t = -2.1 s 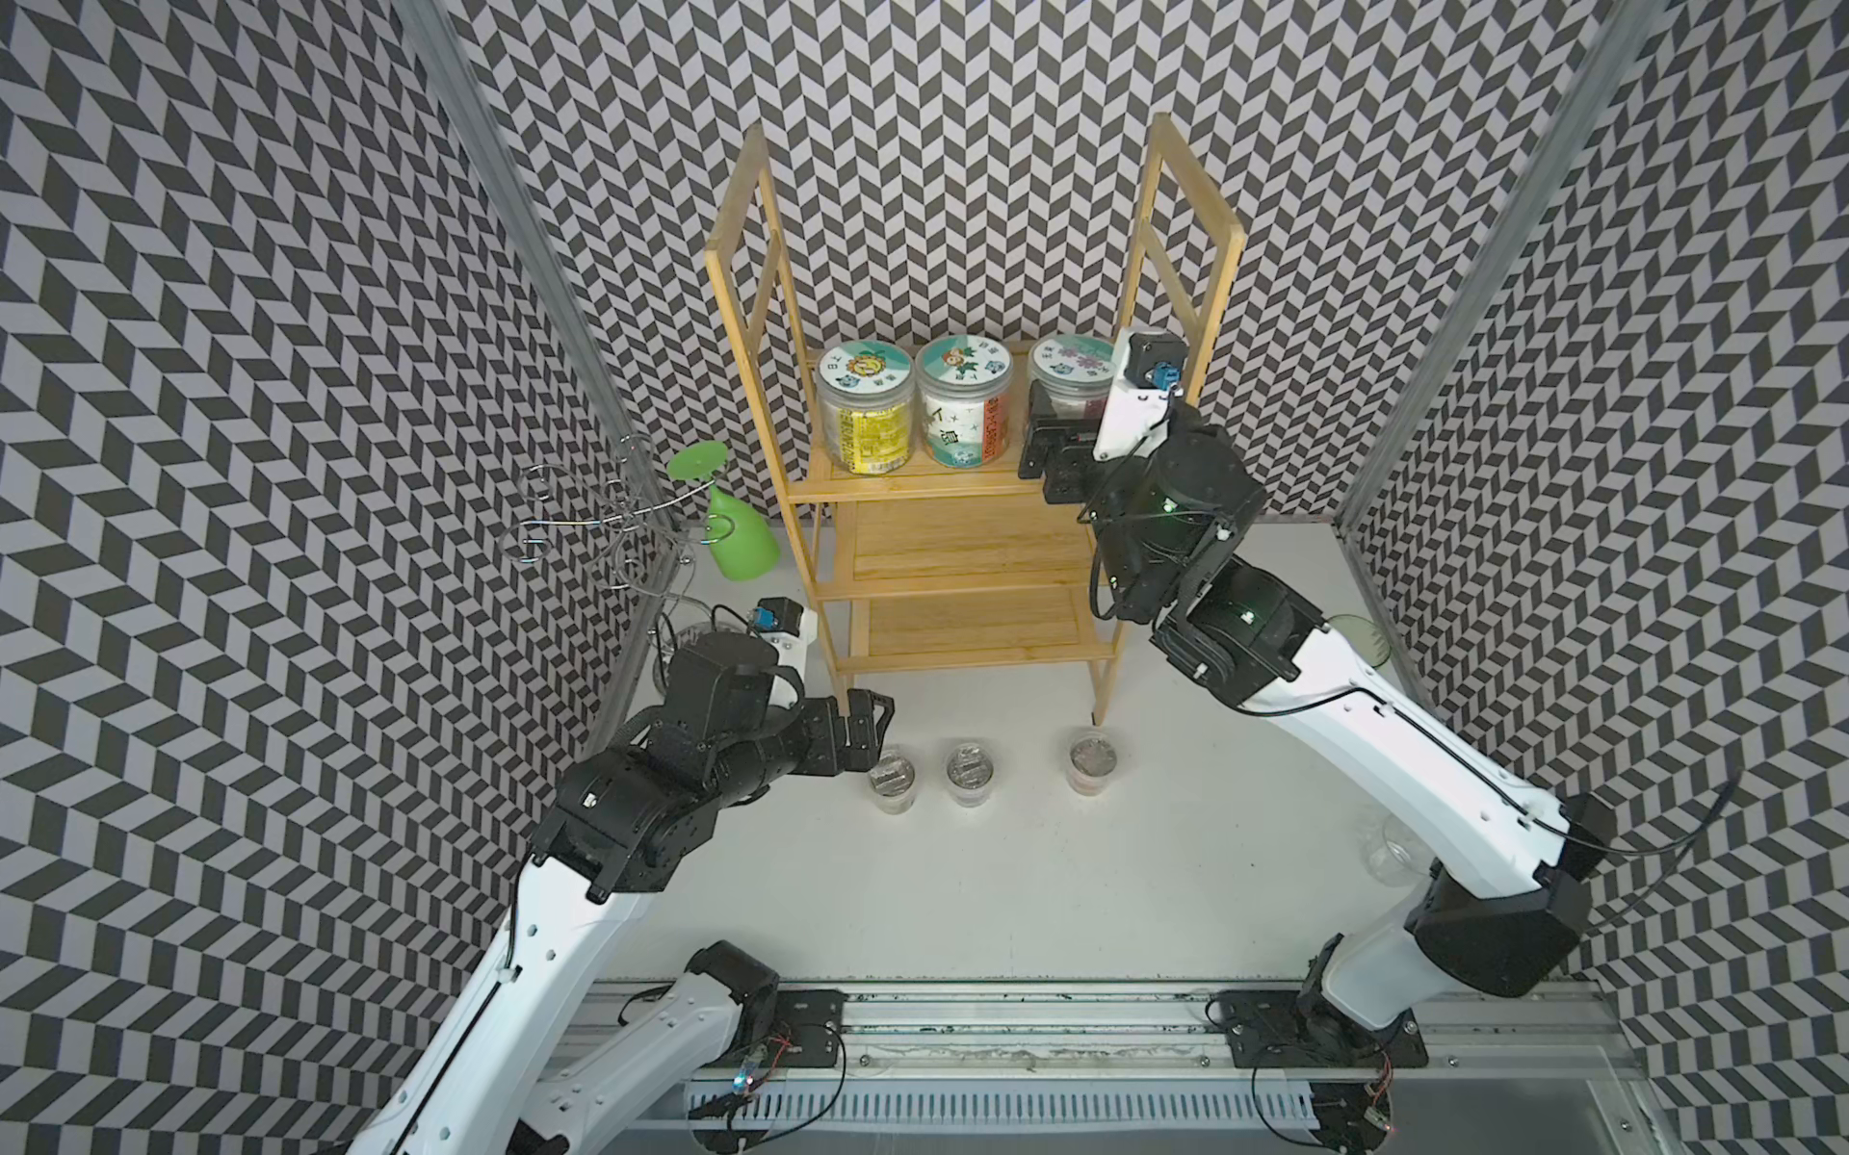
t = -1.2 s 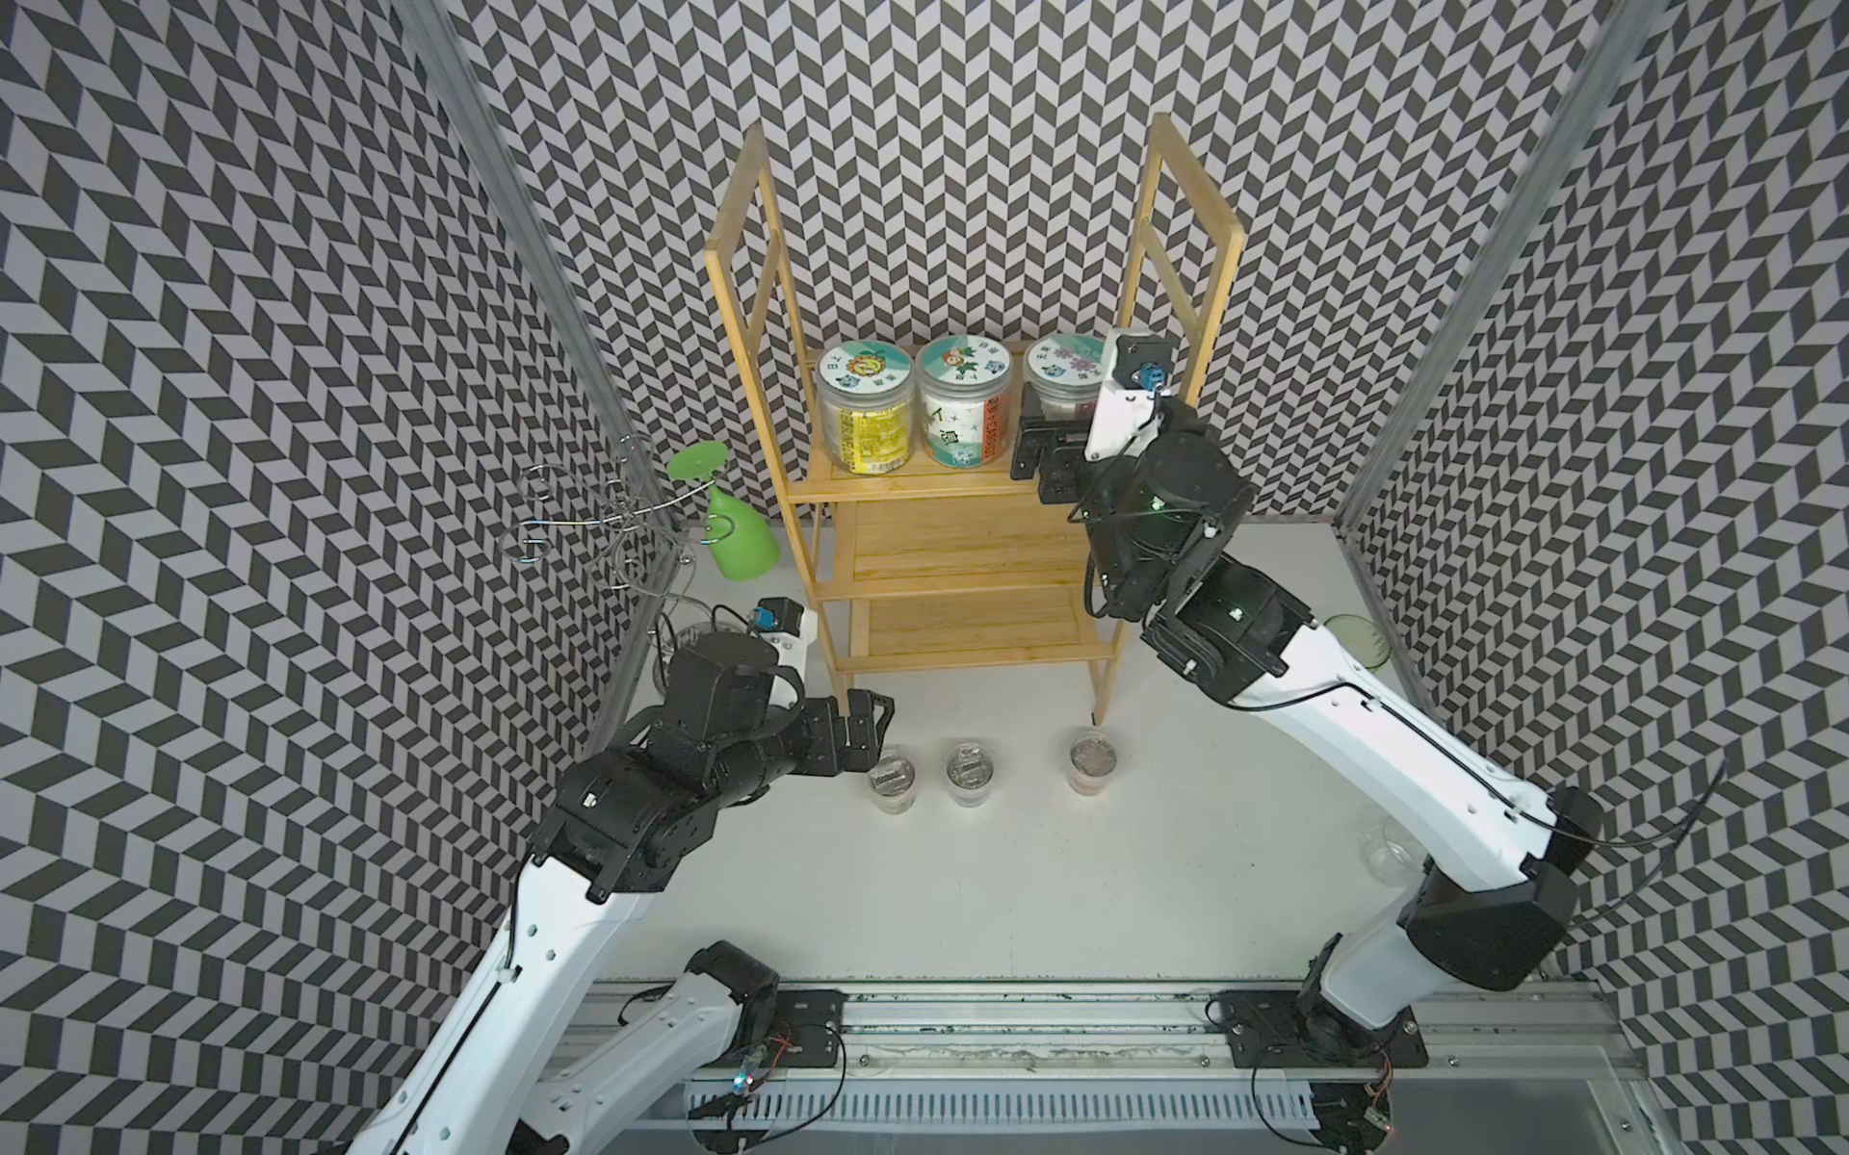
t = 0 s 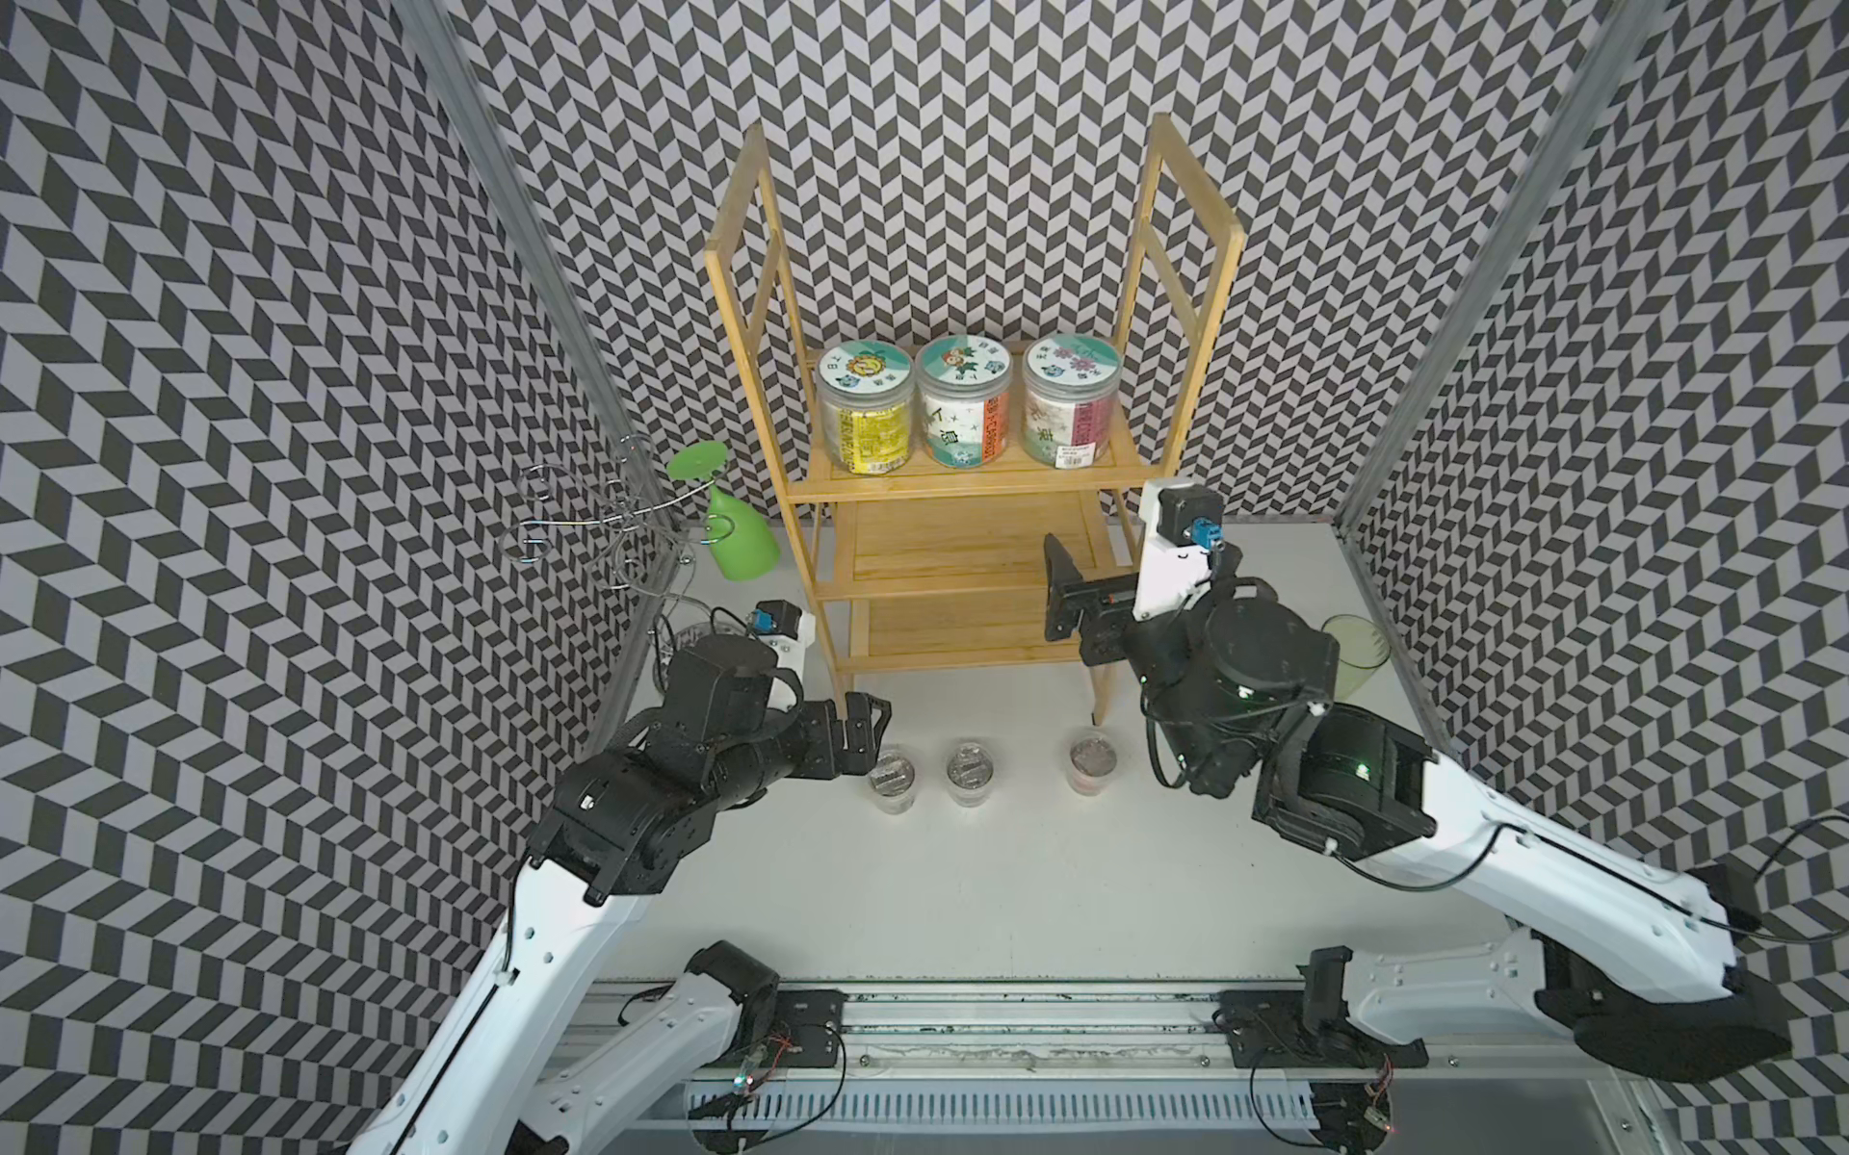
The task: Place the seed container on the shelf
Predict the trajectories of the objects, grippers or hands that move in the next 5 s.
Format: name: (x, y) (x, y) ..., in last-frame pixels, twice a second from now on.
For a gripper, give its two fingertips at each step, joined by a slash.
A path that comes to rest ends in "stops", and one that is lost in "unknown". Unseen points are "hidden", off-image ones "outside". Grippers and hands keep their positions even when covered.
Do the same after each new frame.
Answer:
robot's left gripper: (805, 708)/(888, 709) (798, 731)/(878, 730) (804, 794)/(878, 789) (844, 822)/(919, 823) (857, 794)/(929, 796) (852, 789)/(923, 793) (838, 799)/(912, 790) (850, 844)/(928, 842) (852, 847)/(928, 846) (860, 832)/(931, 831) (864, 815)/(932, 815)
robot's right gripper: (1047, 539)/(1158, 522) (1044, 723)/(1134, 694) (1063, 783)/(1144, 754) (1100, 791)/(1180, 776) (1117, 791)/(1197, 778) (1122, 787)/(1203, 770) (1121, 784)/(1203, 763) (1113, 789)/(1193, 760) (1108, 790)/(1188, 757) (1111, 773)/(1190, 742) (1111, 767)/(1190, 737)

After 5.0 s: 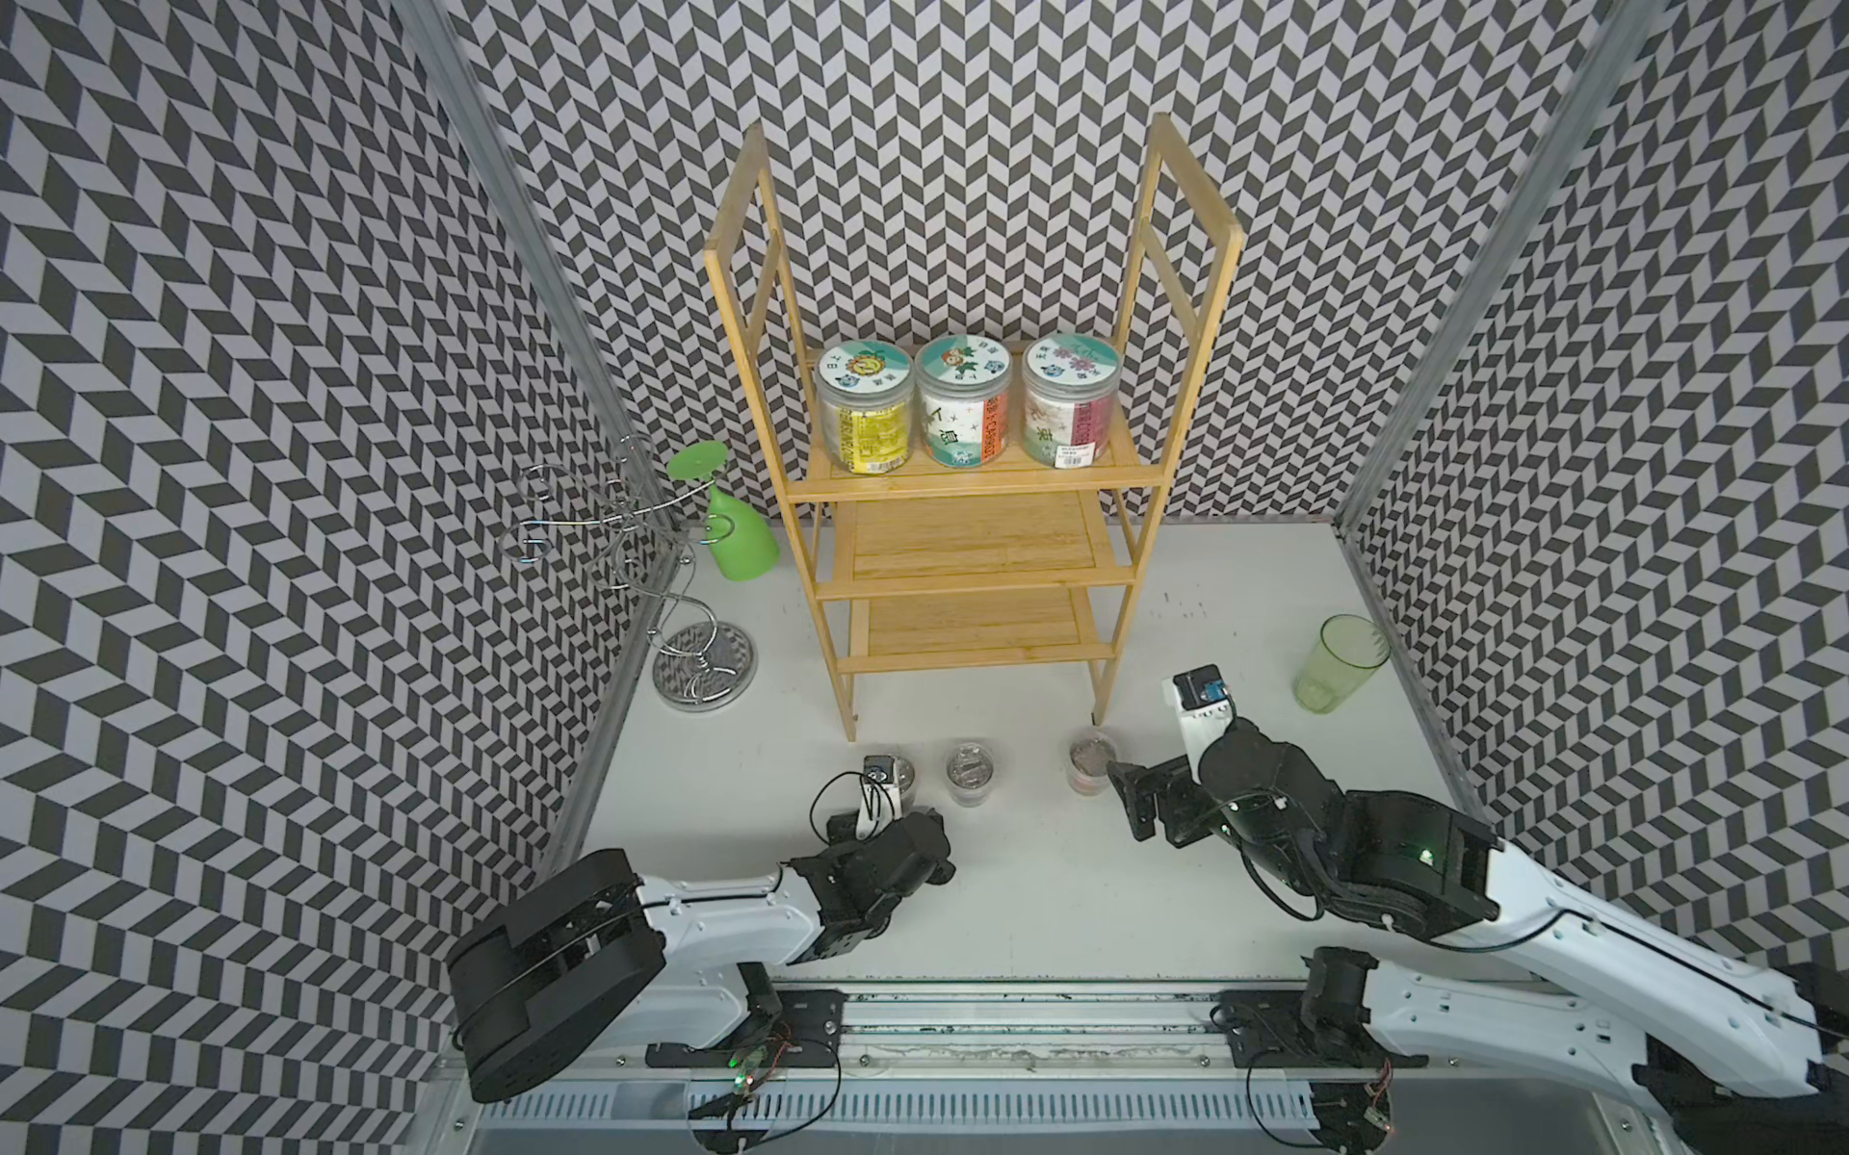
robot's left gripper: (864, 815)/(932, 815) (869, 806)/(935, 810) (867, 793)/(928, 794) (876, 785)/(927, 785) (877, 784)/(922, 784) (871, 785)/(922, 785) (854, 801)/(925, 799) (834, 761)/(892, 740) (884, 751)/(891, 749) (890, 780)/(908, 776) (861, 764)/(937, 750)

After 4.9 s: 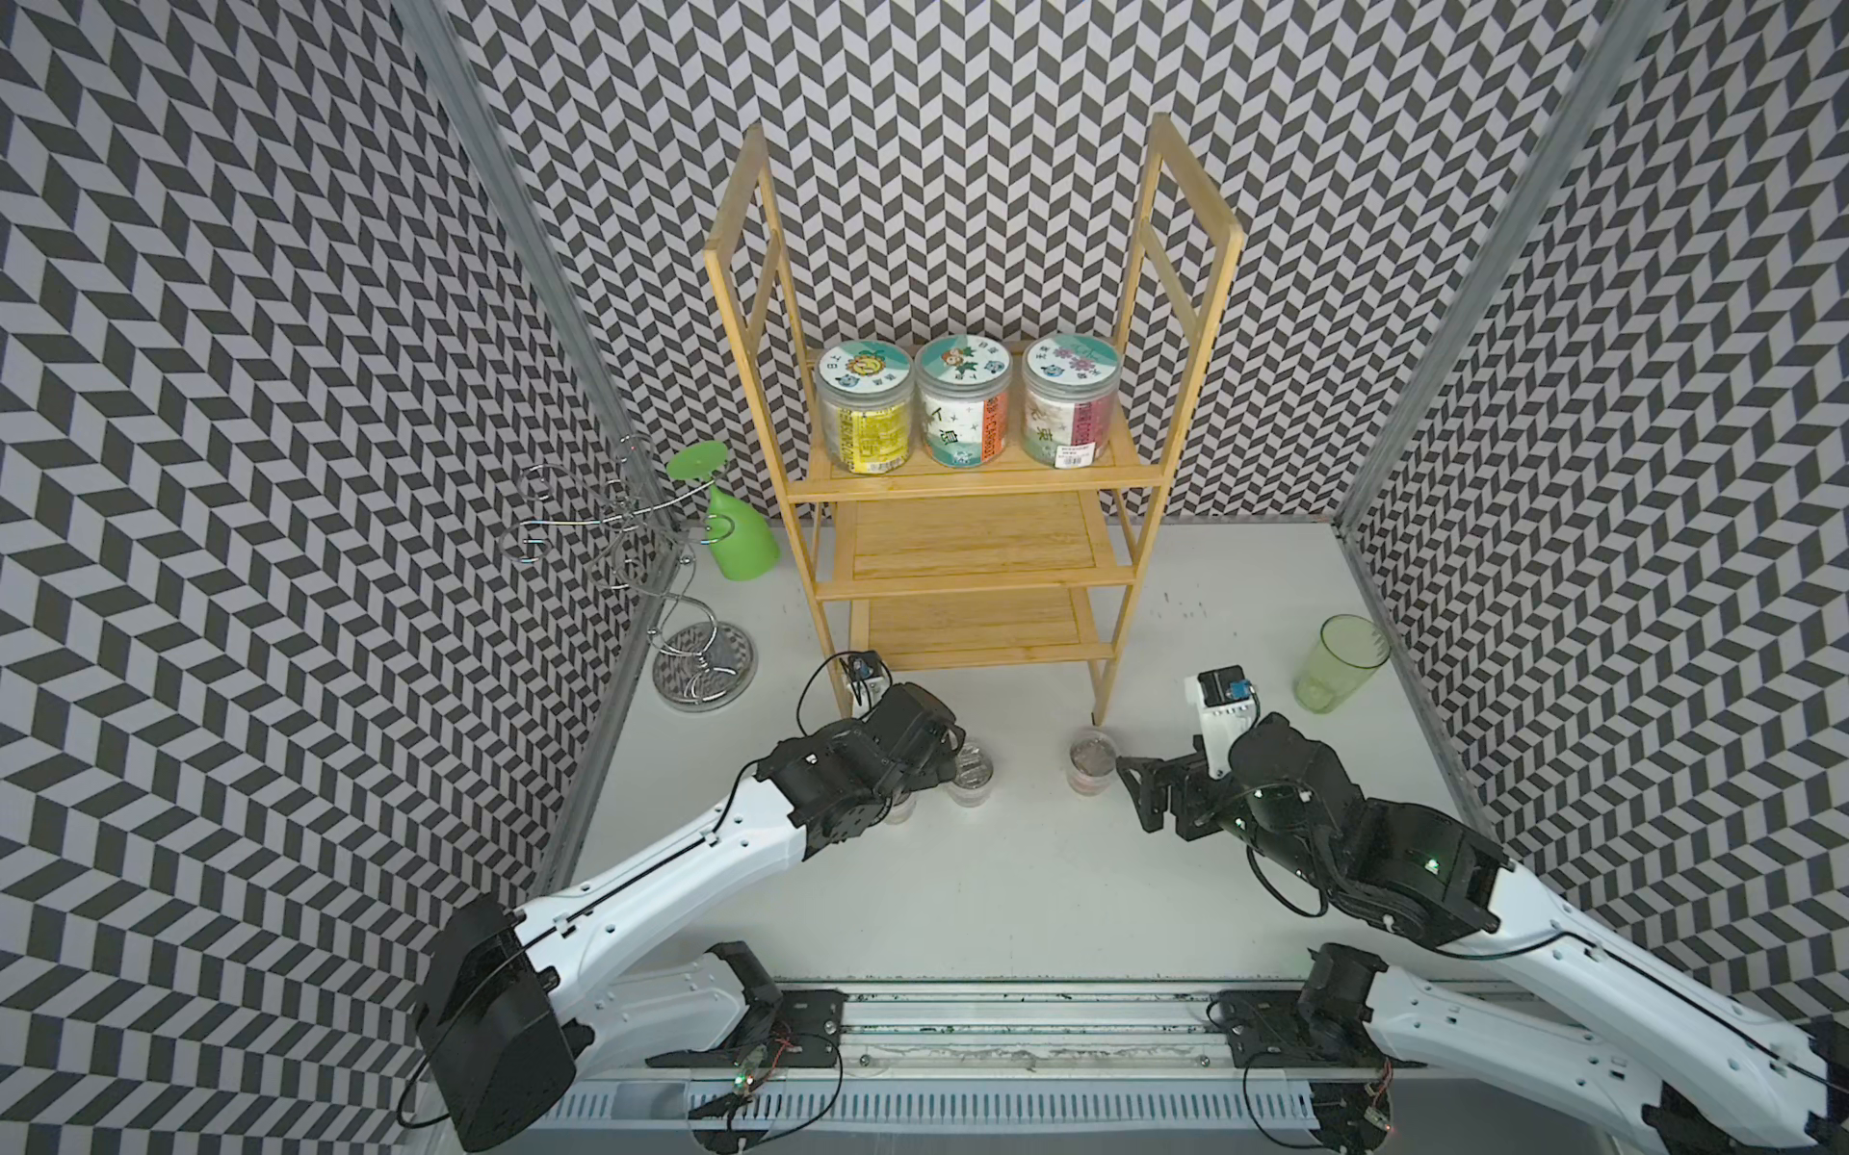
robot's left gripper: (866, 752)/(938, 737) (854, 801)/(927, 791) (861, 790)/(933, 784) (860, 800)/(921, 799) (862, 798)/(921, 798) (862, 794)/(915, 796) (852, 762)/(909, 763) (844, 744)/(905, 746) (857, 704)/(919, 706) (865, 672)/(926, 672) (868, 666)/(929, 663)

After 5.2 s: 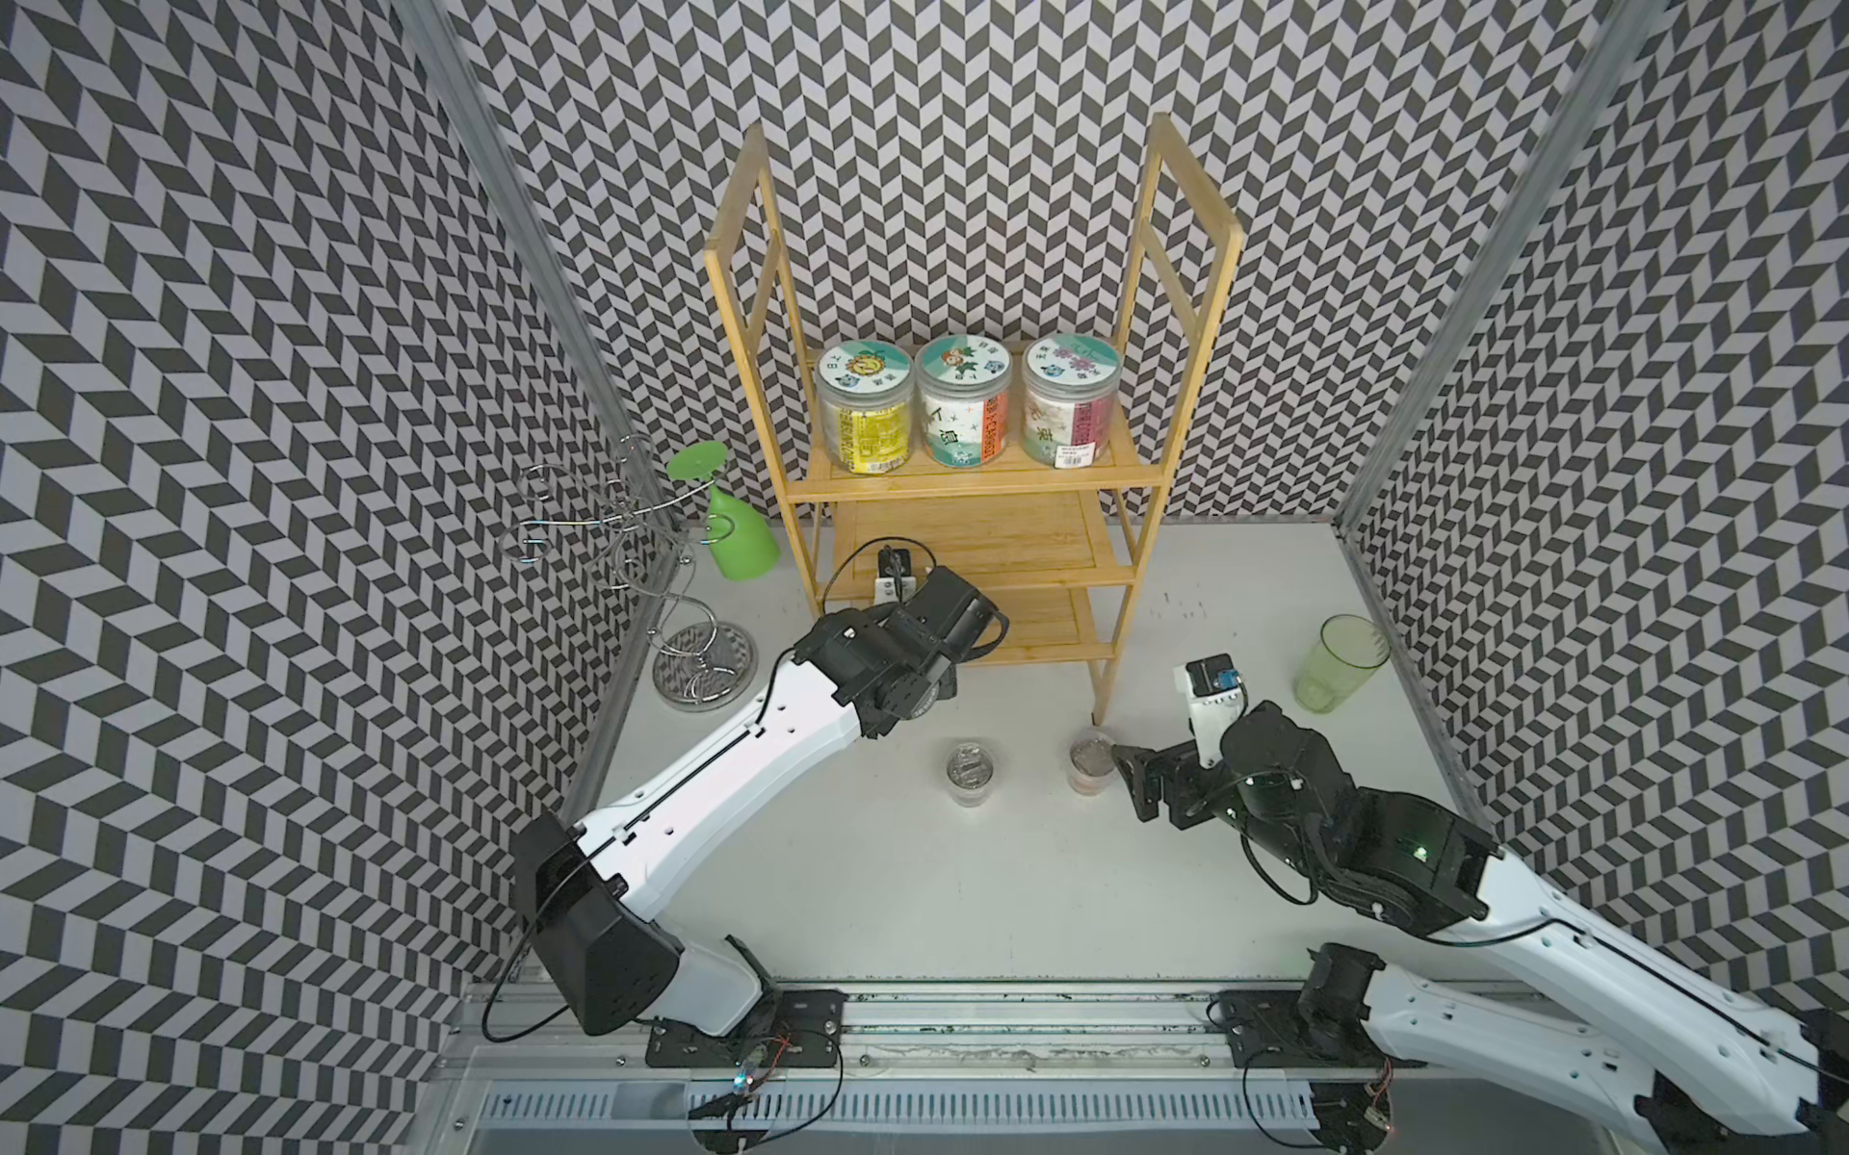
robot's left gripper: (866, 660)/(927, 656) (867, 652)/(929, 648) (864, 648)/(926, 643) (866, 641)/(928, 636) (867, 632)/(930, 627) (866, 624)/(930, 618) (860, 620)/(928, 612) (850, 620)/(927, 611) (849, 625)/(932, 618) (843, 637)/(929, 631) (862, 675)/(937, 677)

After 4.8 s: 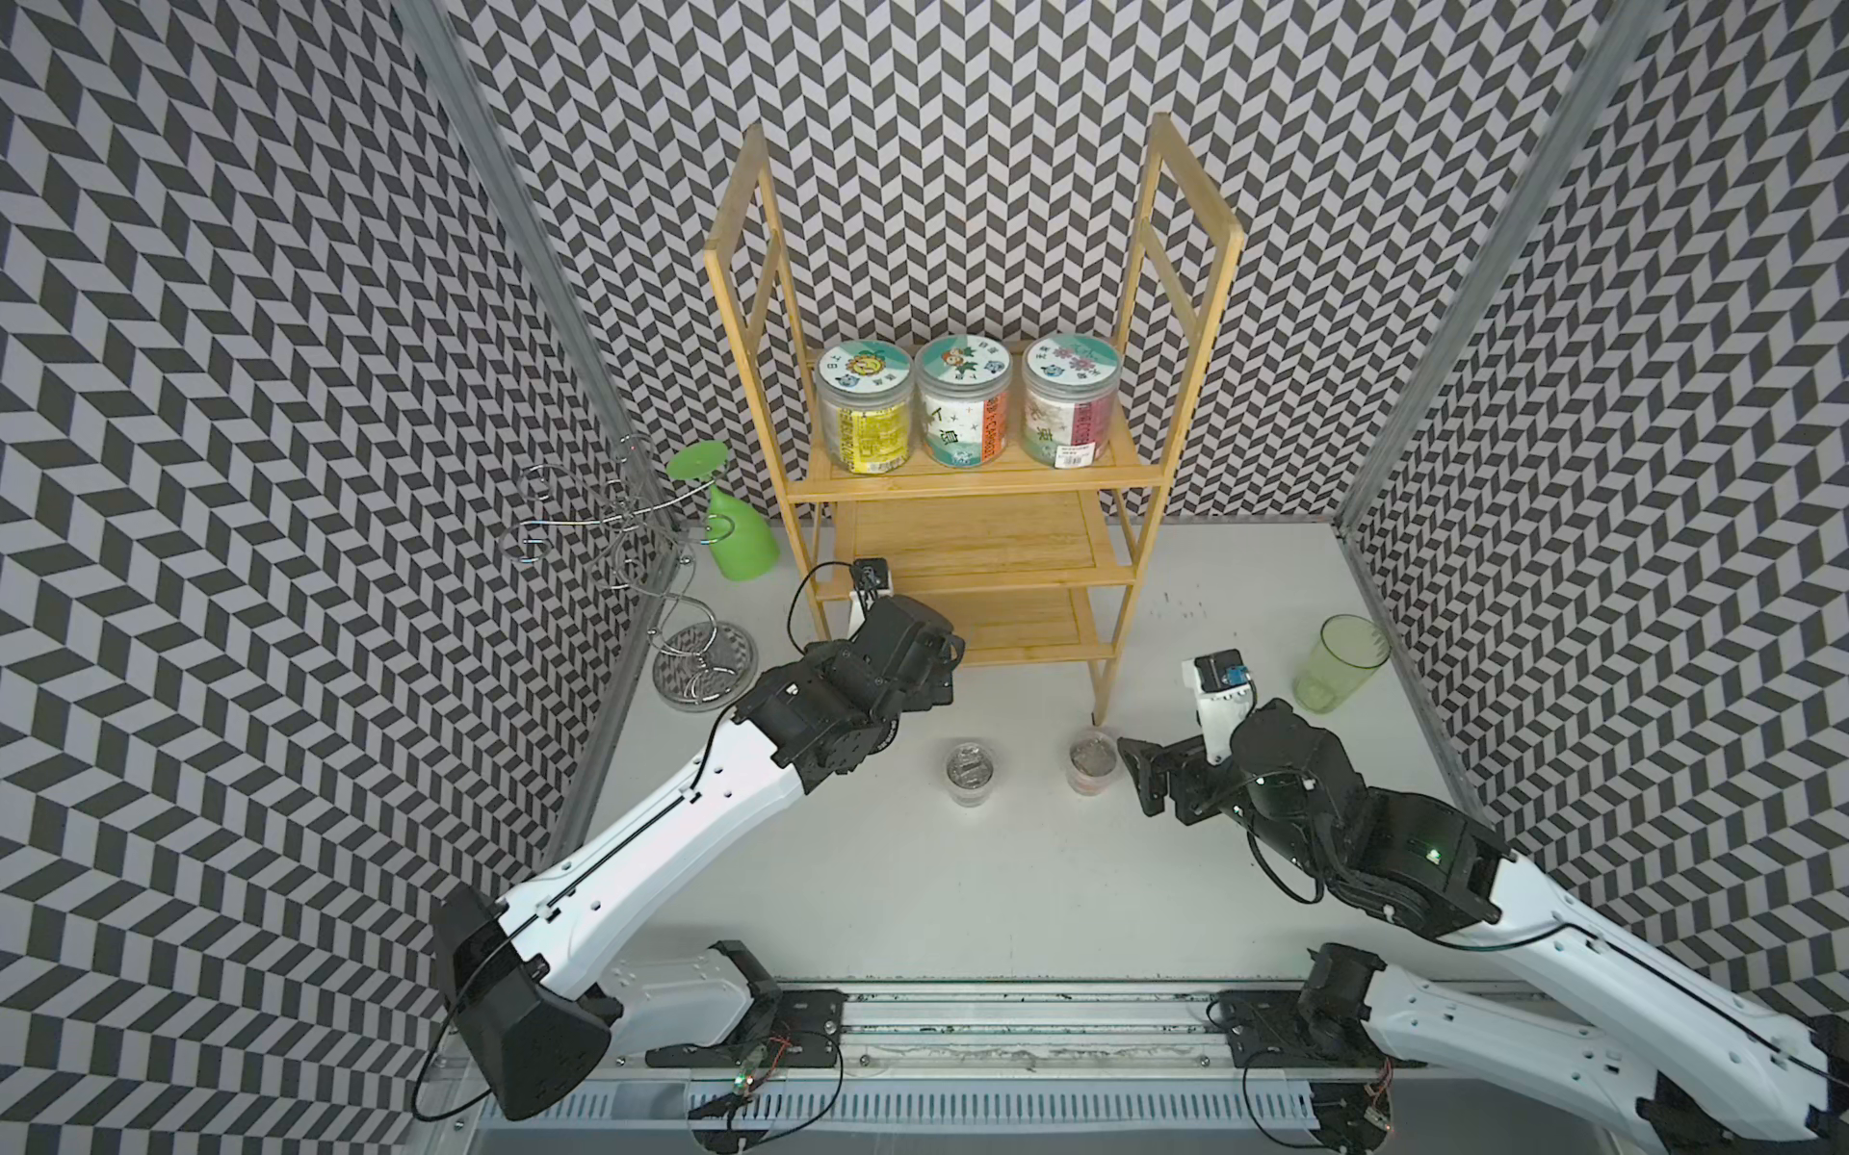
robot's left gripper: (845, 654)/(932, 650) (867, 700)/(931, 702) (870, 678)/(931, 677) (870, 669)/(927, 670) (870, 663)/(925, 663) (880, 640)/(925, 640) (881, 629)/(927, 629) (877, 617)/(928, 616) (860, 632)/(921, 630) (865, 639)/(917, 637) (876, 623)/(927, 619)

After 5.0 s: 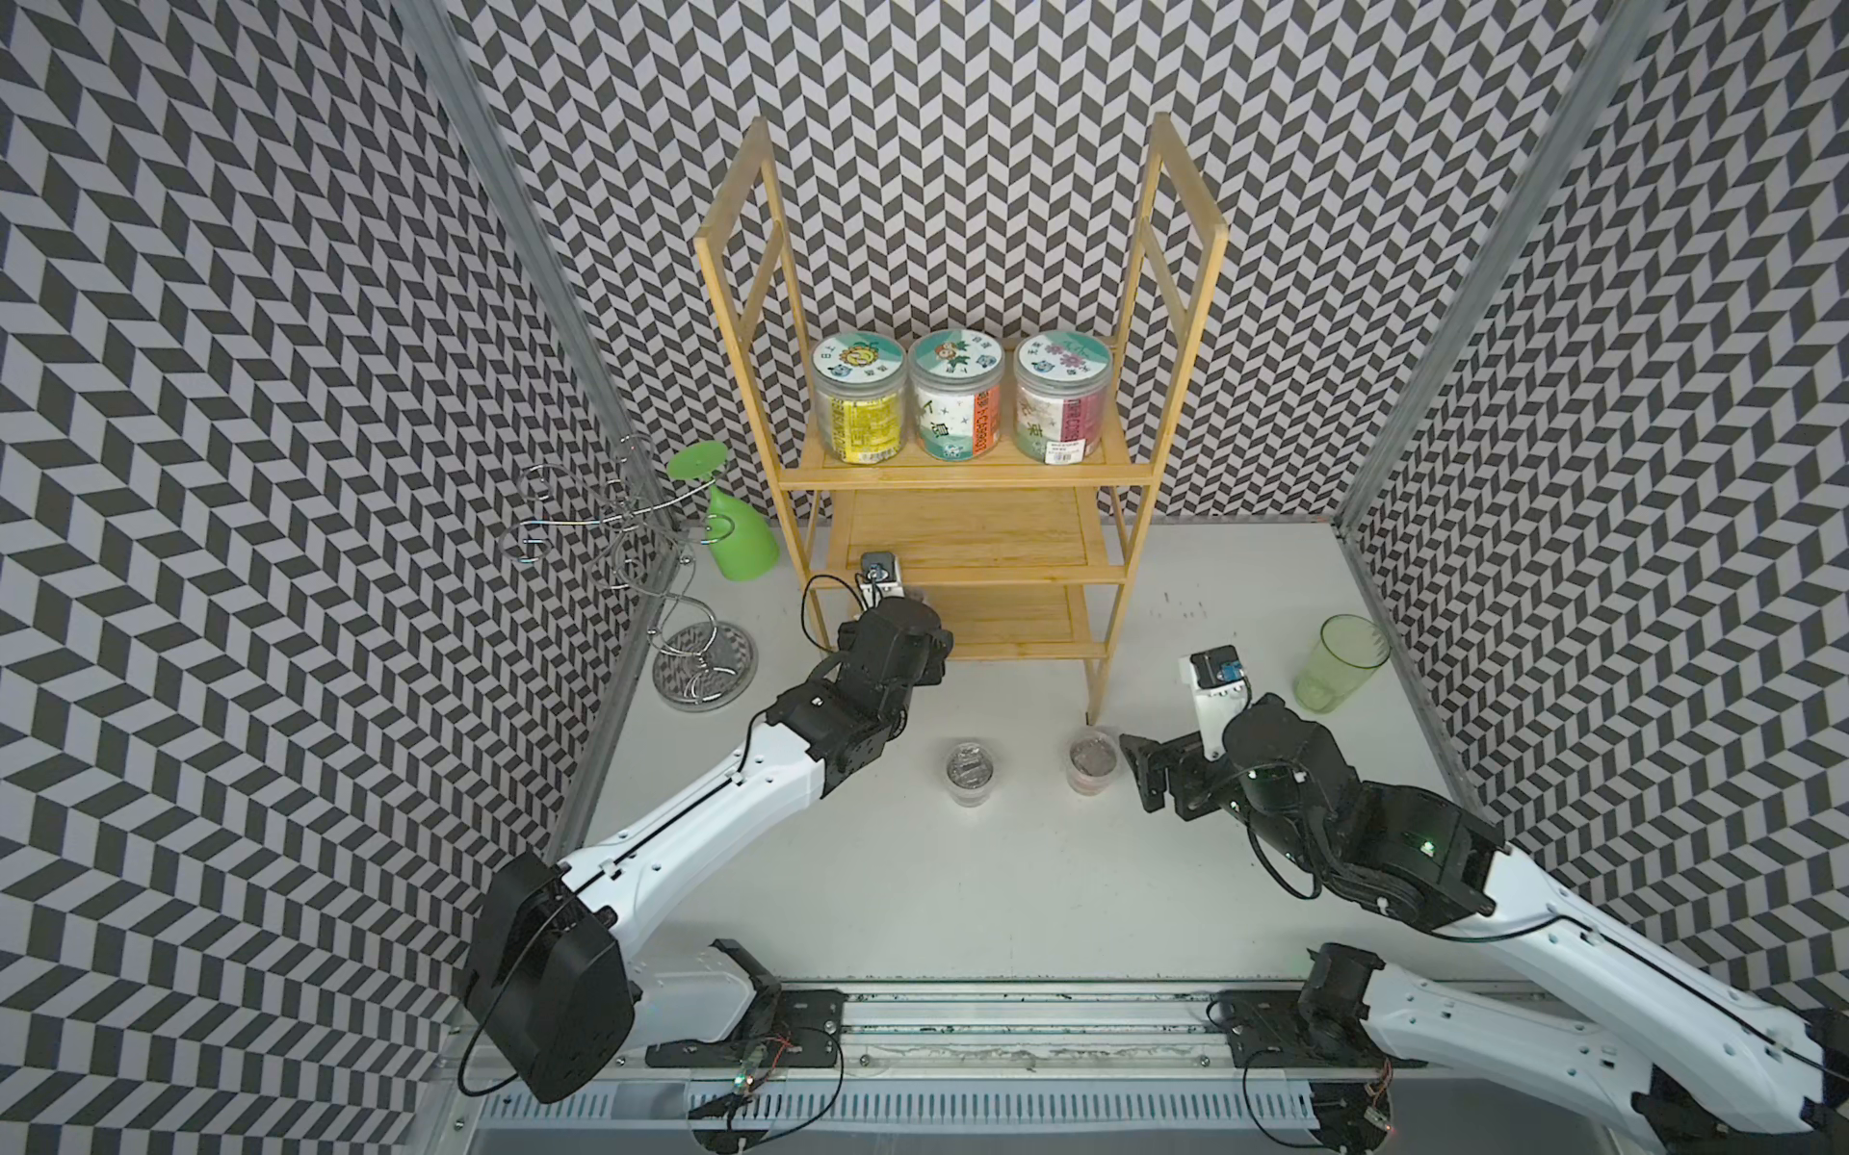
robot's left gripper: (876, 623)/(927, 619) (864, 638)/(927, 635) (846, 680)/(921, 682) (825, 722)/(903, 717) (819, 729)/(896, 721) (809, 730)/(885, 718) (813, 738)/(888, 727) stops
robot's right gripper: (1123, 739)/(1203, 712) (1125, 737)/(1205, 711) (1110, 743)/(1189, 721) (1084, 795)/(1157, 782) (1060, 838)/(1133, 822) (1070, 851)/(1143, 832) (1077, 849)/(1148, 827) (1074, 823)/(1142, 797) (1061, 791)/(1128, 767) (1064, 774)/(1122, 756) (1069, 768)/(1115, 753)

